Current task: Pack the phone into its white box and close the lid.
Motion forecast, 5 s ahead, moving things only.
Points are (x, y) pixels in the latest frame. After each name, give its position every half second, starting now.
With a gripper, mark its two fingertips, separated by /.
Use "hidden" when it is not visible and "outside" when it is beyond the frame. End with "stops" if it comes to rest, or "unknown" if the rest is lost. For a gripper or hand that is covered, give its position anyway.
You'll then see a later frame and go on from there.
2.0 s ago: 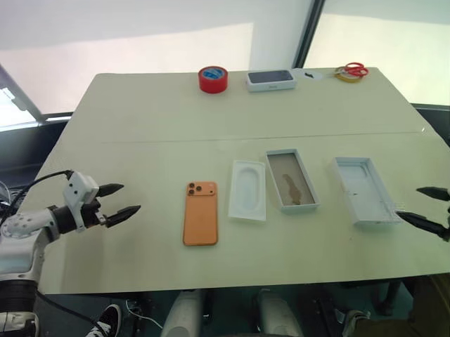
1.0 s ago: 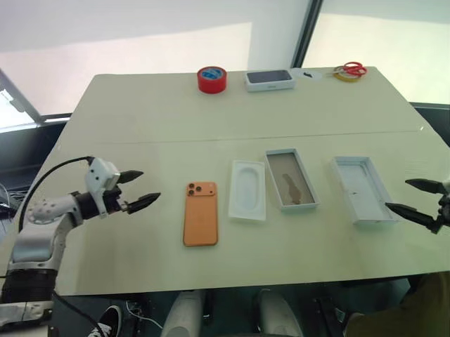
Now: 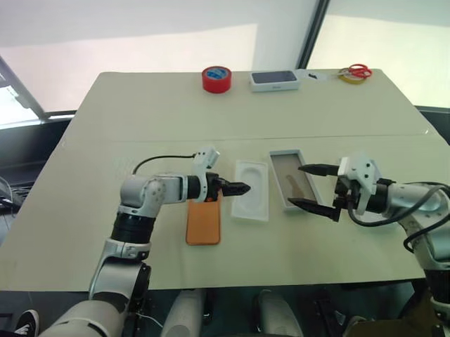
white insert tray: (251, 190) (257, 193) (251, 183) (246, 164) (242, 145) (251, 156) (261, 166) (271, 177) (268, 178) (266, 179) (264, 184)
white box base: (295, 181) (295, 181) (296, 182) (284, 178) (272, 174) (270, 183) (270, 183) (271, 182) (268, 181) (266, 182) (264, 186)
left gripper: (239, 186)/(251, 187) (242, 194)/(247, 193) (237, 183)/(239, 182) (232, 167)/(234, 166) (228, 151)/(229, 150) (238, 159)/(240, 157) (250, 166)/(252, 164) (261, 173)/(264, 171) (223, 162)/(232, 168) (193, 168)/(202, 180) (184, 176)/(193, 187)
right gripper: (297, 168)/(287, 199) (292, 170)/(281, 200) (293, 185)/(286, 216) (282, 193)/(277, 211) (270, 200)/(268, 205) (282, 200)/(279, 209) (300, 189)/(295, 203) (318, 178)/(311, 197) (277, 169)/(275, 174) (264, 193)/(263, 195) (255, 179)/(255, 181)

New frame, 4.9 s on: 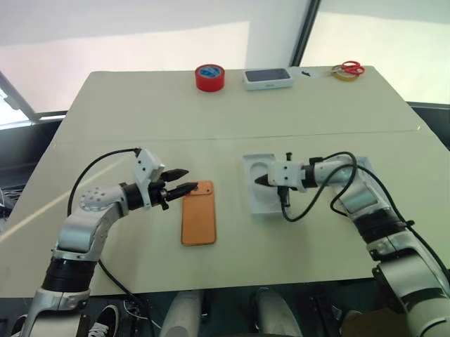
orange phone: (200, 213) (200, 213) (200, 213) (202, 213) (206, 212) (203, 209) (200, 207) (198, 201) (195, 194) (195, 189) (196, 189)
left gripper: (189, 171)/(198, 184) (164, 192)/(173, 197) (176, 208)/(182, 208) (189, 213)/(195, 210) (195, 212)/(201, 208) (198, 211)/(203, 208) (201, 210)/(205, 207) (199, 203)/(202, 201) (196, 195)/(199, 193) (196, 190)/(198, 187) (197, 190)/(199, 187)
right gripper: (255, 180)/(255, 182) (256, 175)/(256, 177) (220, 196)/(220, 198) (221, 207)/(221, 209) (222, 207)/(222, 209) (220, 207)/(220, 209) (218, 206)/(218, 209) (232, 205)/(233, 217) (249, 202)/(252, 228) (261, 205)/(264, 231) (263, 207)/(264, 225)

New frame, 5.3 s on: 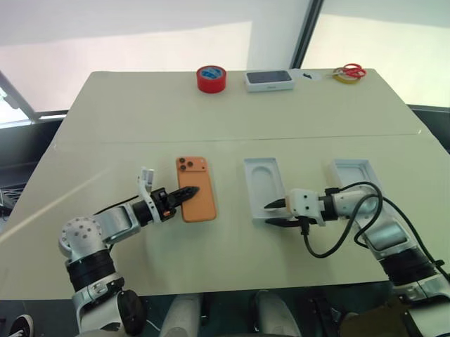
orange phone: (196, 189) (197, 191) (197, 181) (205, 174) (225, 174) (241, 174) (234, 172) (235, 176) (239, 176) (243, 178) (243, 178)
white insert tray: (266, 187) (263, 187) (250, 181) (244, 178) (246, 179) (245, 178) (238, 175) (244, 179) (243, 179) hidden hidden
white box base: (266, 190) (263, 189) (250, 183) (244, 180) (246, 181) (245, 180) (238, 177) (244, 181) stops
left gripper: (198, 190)/(200, 187) (198, 192)/(201, 190) (198, 182)/(201, 180) (206, 175)/(209, 173) (227, 174)/(230, 171) (247, 172)/(250, 169) (246, 171)/(251, 168) (246, 174)/(252, 172) (245, 176)/(251, 173) (231, 174)/(237, 173) (214, 173)/(217, 173)
right gripper: (264, 208)/(264, 221) (264, 208)/(264, 219) (249, 202)/(248, 211) (242, 194)/(240, 214) (260, 181)/(257, 207) (282, 166)/(276, 191) (280, 166)/(273, 192) (275, 166)/(268, 191) (274, 166)/(267, 191) (274, 166)/(267, 189) (272, 172)/(269, 183)

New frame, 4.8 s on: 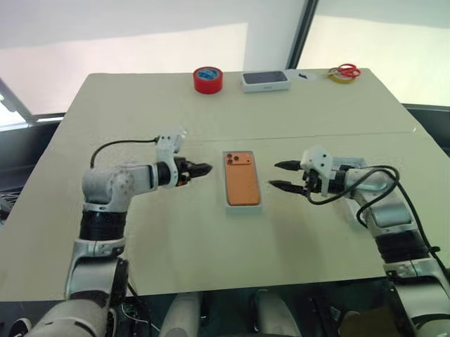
orange phone: (243, 178) (245, 178) (307, 191) (314, 194) (316, 194) (316, 194) (311, 192) stops
white box base: (243, 181) (245, 181) (307, 193) (314, 196) (316, 196) (316, 197) (311, 194) stops
white box lid with phone picture: (361, 191) (364, 192) (376, 198) (377, 196) (377, 194) (379, 192) (373, 187) (373, 187) (371, 186) (307, 115) (283, 183)
left gripper: (207, 168)/(212, 167) (223, 180)/(225, 181) (283, 188)/(285, 190) (264, 180)/(269, 188) (231, 167)/(240, 185) (200, 152)/(210, 176) (201, 180)/(202, 216) (203, 183)/(205, 220) (204, 189)/(206, 203) (217, 178)/(218, 180) (245, 180)/(247, 182)
right gripper: (274, 165)/(269, 182) (269, 183)/(269, 184) (326, 196)/(325, 198) (342, 186)/(334, 194) (354, 171)/(336, 185) (370, 158)/(345, 174) (355, 201)/(347, 204) (348, 198)/(340, 200) (353, 197)/(351, 197) (295, 128)/(294, 127) (279, 194)/(278, 192)

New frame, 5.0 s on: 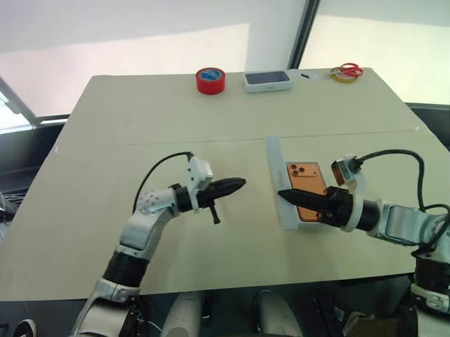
orange phone: (311, 192) (314, 192) hidden (319, 193) (322, 193) (323, 193) (323, 193) hidden hidden hidden hidden
white box base: (311, 194) (314, 194) (321, 195) (319, 195) (322, 195) (324, 195) (325, 195) (329, 196) stops
white box lid with phone picture: (283, 183) (288, 189) (316, 192) (308, 194) (311, 197) (315, 196) (314, 196) (324, 193) (326, 194) stops
left gripper: (245, 180)/(247, 182) (269, 187)/(271, 189) (300, 185)/(301, 187) (276, 197)/(277, 199) (292, 199)/(294, 201) (302, 197)/(303, 198) (286, 206)/(287, 208) (296, 192)/(298, 194) (295, 185)/(296, 186) (299, 198)/(301, 200) (296, 190)/(297, 192)
right gripper: (279, 194)/(278, 192) (284, 187)/(282, 185) (323, 164)/(319, 161) (341, 171)/(333, 175) (333, 174)/(332, 176) (333, 178)/(332, 179) (334, 178)/(332, 180) (342, 176)/(341, 177) (350, 174)/(348, 176) (350, 184)/(348, 185) (347, 178)/(346, 179)

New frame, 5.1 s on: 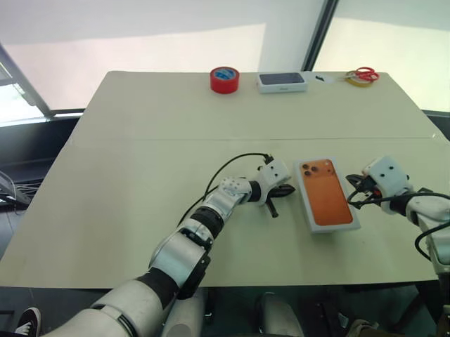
white box lid with phone picture: (328, 194) (328, 194) (329, 196) (330, 196) (329, 197) (329, 197) (328, 197) (325, 195) (325, 196) (324, 194) (321, 188)
left gripper: (295, 187)/(296, 190) (301, 197)/(302, 198) (297, 192)/(298, 194) (299, 196)/(300, 198) (302, 201)/(303, 203) (304, 206)/(306, 208) (303, 187)/(304, 189) (282, 194)/(283, 196) (281, 190)/(282, 192) (275, 191)/(276, 192) (276, 190)/(278, 191)
right gripper: (347, 176)/(345, 177) (351, 190)/(349, 192) (349, 184)/(348, 185) (350, 187)/(348, 188) (351, 192)/(350, 193) (352, 197)/(351, 199) (337, 166)/(336, 167) (324, 159)/(322, 160) (322, 189)/(321, 192) (320, 229)/(319, 231) (321, 220)/(321, 223)

